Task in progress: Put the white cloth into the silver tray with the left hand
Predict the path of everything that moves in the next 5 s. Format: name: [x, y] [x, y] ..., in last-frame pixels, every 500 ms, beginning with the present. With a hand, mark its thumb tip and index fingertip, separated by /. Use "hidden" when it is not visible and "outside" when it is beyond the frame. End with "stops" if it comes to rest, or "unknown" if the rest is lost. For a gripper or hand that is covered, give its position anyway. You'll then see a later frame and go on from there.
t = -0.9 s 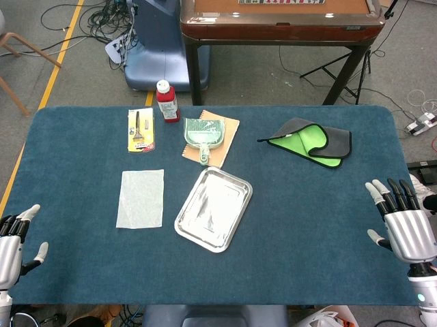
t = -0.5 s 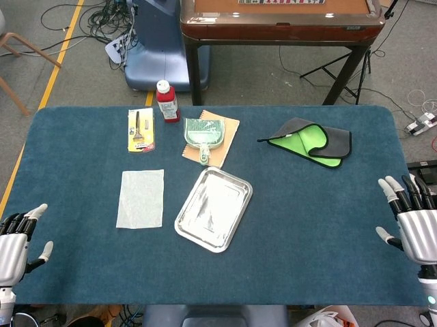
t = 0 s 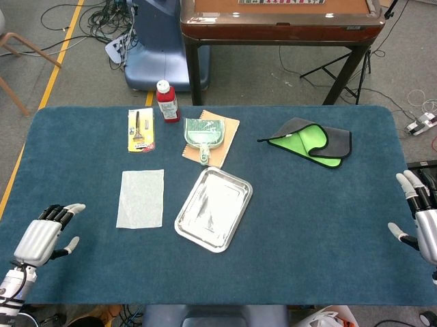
white cloth: [141, 199] [141, 199] [141, 199] [141, 199] [141, 199] [141, 197] [149, 192] [179, 198] [212, 222] [213, 218] [213, 211]
left robot hand: [76, 238]/[83, 206] [98, 231]/[108, 209] [108, 229]/[116, 204] [117, 228]/[123, 202] [123, 227]/[128, 201] [124, 223]/[129, 199] [131, 216]/[134, 200] [160, 220]/[161, 213] [187, 244]/[191, 236] [188, 236]/[192, 228] [190, 228]/[192, 222]
right robot hand: [390, 225]/[398, 175] [394, 227]/[403, 178] [395, 229]/[406, 179] [397, 230]/[410, 180] [401, 231]/[413, 181] [402, 232]/[414, 182] [401, 232]/[414, 182] [401, 232]/[415, 183] [404, 234]/[421, 185] stops

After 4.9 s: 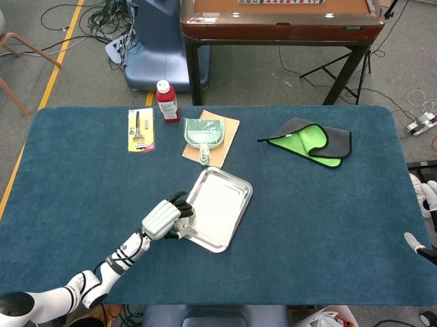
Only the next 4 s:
left robot hand: [189, 230]/[192, 223] [191, 224]/[194, 218] [193, 218]/[196, 213] [193, 216]/[196, 211] [192, 216]/[201, 200] [178, 214]/[189, 185] [131, 211]/[137, 180] [89, 217]/[89, 186] [69, 231]/[68, 199]
right robot hand: [406, 234]/[423, 185] [409, 235]/[426, 186] [412, 236]/[429, 187] [412, 236]/[430, 187] [411, 236]/[428, 186] [407, 234]/[423, 184] [400, 236]/[411, 186] [391, 238]/[396, 189] [383, 239]/[385, 190]

